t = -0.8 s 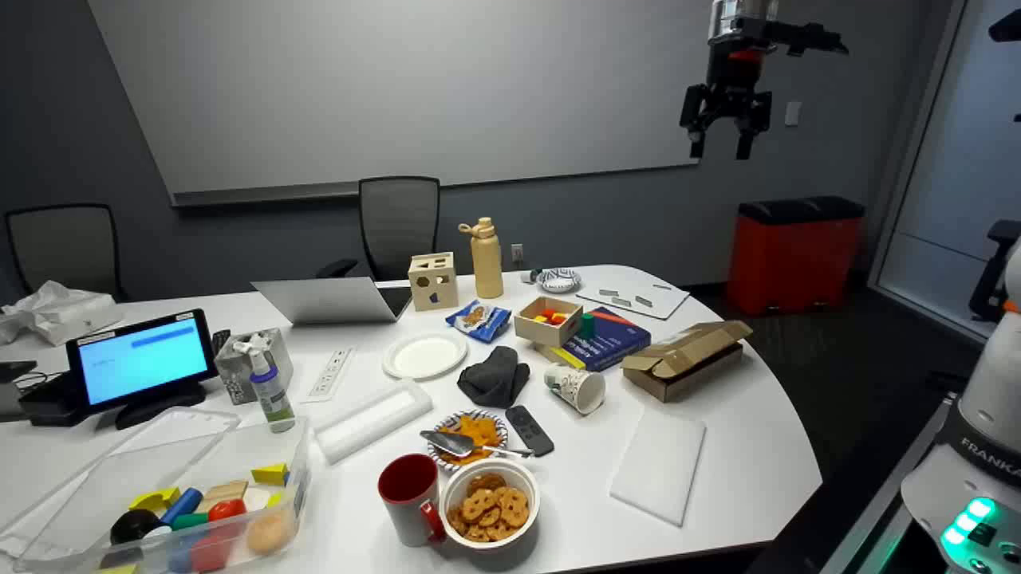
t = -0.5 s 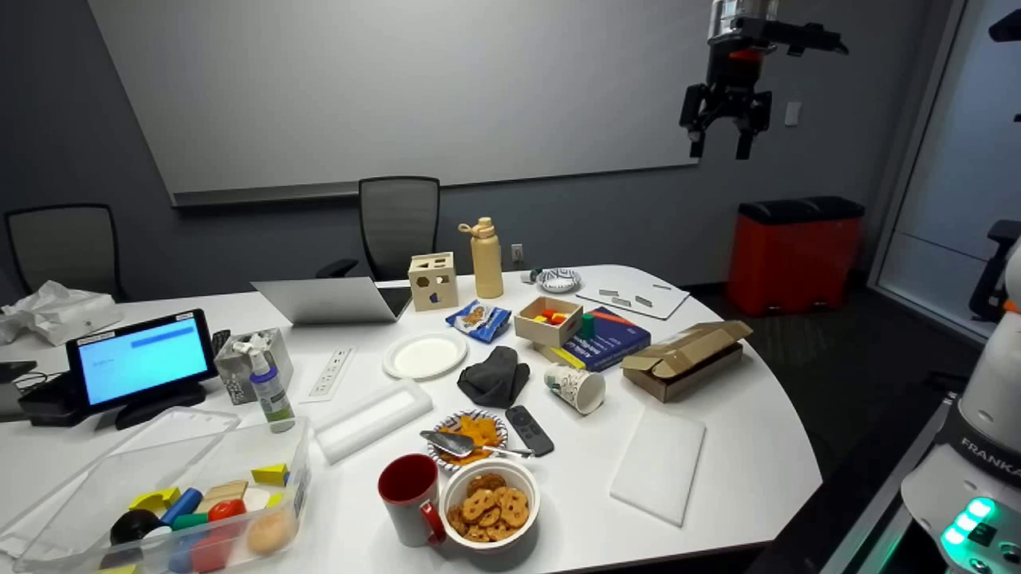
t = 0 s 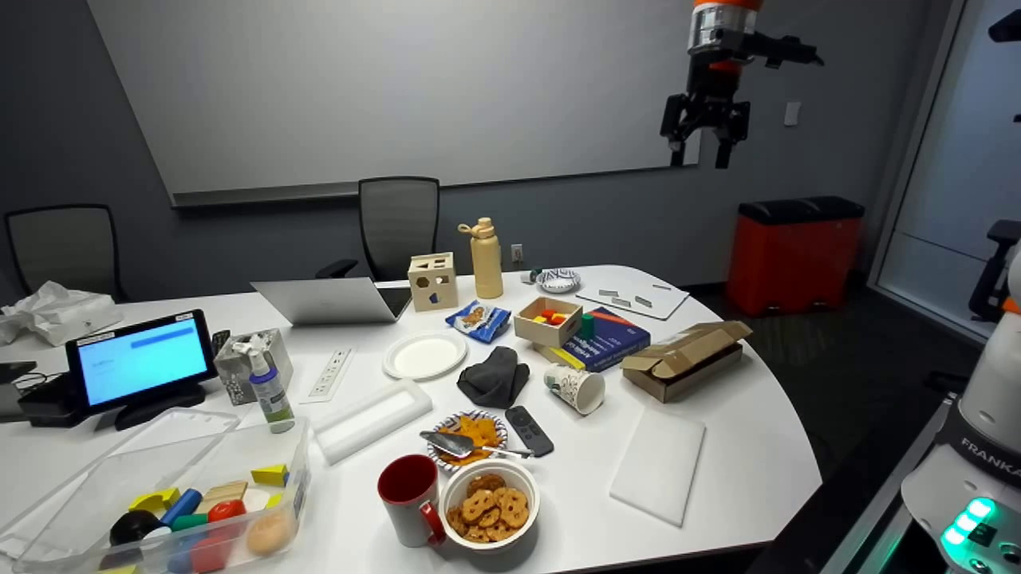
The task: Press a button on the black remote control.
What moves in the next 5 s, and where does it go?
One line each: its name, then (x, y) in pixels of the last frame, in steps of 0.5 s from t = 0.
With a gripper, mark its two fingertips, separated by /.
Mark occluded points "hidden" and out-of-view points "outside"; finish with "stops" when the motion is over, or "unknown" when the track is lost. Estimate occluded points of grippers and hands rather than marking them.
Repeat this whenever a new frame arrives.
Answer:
robot gripper: (676, 166)/(721, 167) (584, 265)/(625, 260) (561, 330)/(594, 322) (541, 379)/(563, 371) (522, 400)/(529, 397) (517, 410)/(522, 408) (517, 413)/(522, 412) (518, 417)/(523, 415) stops

